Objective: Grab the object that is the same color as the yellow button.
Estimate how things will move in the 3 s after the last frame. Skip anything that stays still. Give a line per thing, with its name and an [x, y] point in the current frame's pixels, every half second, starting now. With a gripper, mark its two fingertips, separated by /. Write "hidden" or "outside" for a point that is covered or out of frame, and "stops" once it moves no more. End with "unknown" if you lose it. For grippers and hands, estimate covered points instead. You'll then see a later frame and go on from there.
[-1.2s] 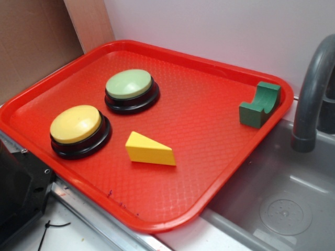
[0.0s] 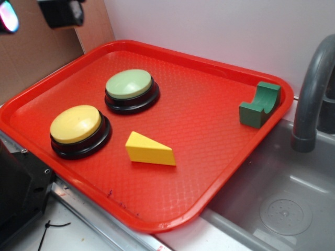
yellow wedge block: [148, 151] [148, 151] [148, 151] [148, 151] [133, 128] [114, 100] [96, 72]
robot's right gripper: [17, 41]/[66, 34] [62, 98]/[112, 76] [100, 142]/[145, 120] [119, 173]/[161, 151] [139, 171]/[166, 156] [122, 150]/[147, 137] [84, 84]/[114, 80]

